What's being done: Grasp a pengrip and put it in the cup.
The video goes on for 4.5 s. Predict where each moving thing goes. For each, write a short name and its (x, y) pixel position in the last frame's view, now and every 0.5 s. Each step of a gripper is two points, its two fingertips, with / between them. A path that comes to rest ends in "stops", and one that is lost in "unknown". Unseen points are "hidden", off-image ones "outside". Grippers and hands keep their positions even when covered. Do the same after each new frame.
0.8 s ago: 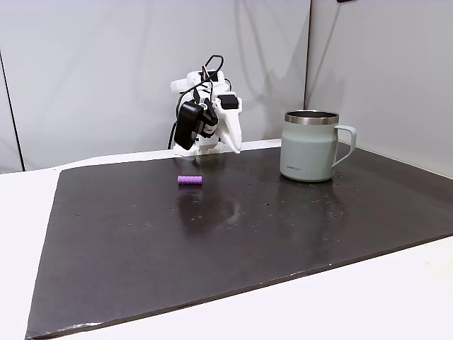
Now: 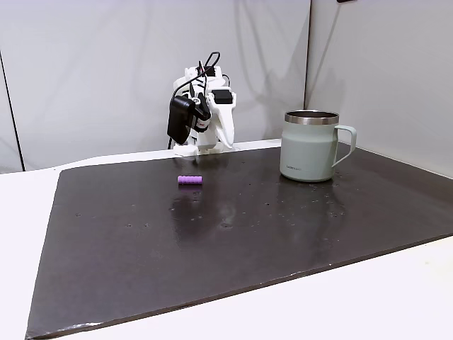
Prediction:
purple pen grip: (190, 180) (190, 180) (190, 180) (190, 180) (190, 180) (195, 172) (238, 135) (282, 106) hidden hidden
white robot gripper: (231, 147)/(228, 147) (213, 150)/(212, 149) (198, 158)/(198, 155) (191, 179)/(192, 170) (188, 188)/(190, 179) (193, 175)/(194, 172) (238, 137)/(236, 135) (283, 107)/(279, 106) (311, 95)/(298, 101) (328, 91)/(303, 106)

